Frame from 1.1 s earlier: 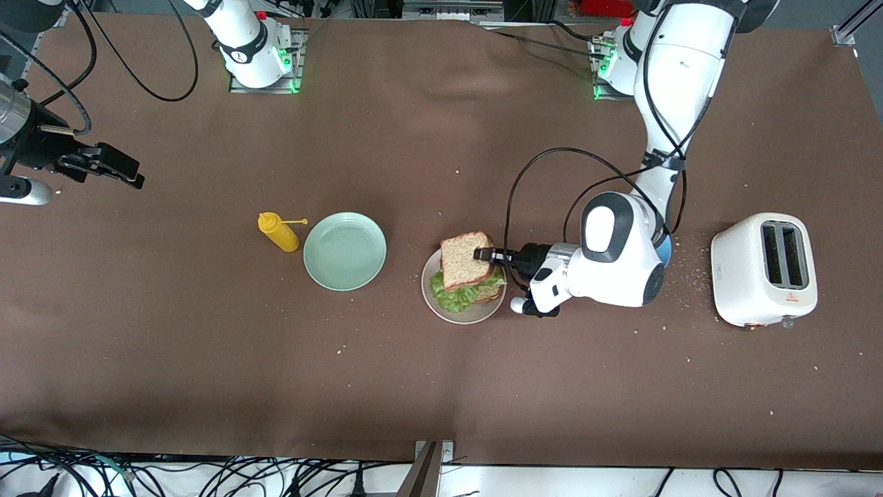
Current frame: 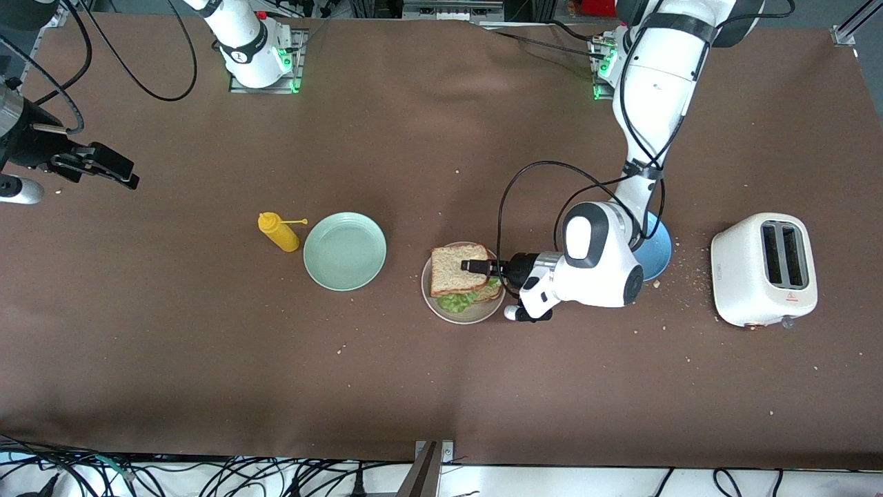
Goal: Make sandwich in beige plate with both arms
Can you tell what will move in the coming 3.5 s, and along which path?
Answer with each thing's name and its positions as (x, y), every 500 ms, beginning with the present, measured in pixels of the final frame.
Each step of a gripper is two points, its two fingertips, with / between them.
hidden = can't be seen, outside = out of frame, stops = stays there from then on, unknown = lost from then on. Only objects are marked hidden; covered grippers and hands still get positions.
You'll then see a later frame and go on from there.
robot's left gripper: (462, 264)/(482, 267) (498, 291)/(524, 290) (592, 315)/(625, 310) (669, 303)/(706, 294) (706, 294)/(748, 286) (747, 265)/(797, 263) (747, 205)/(802, 204) (748, 191)/(802, 189)

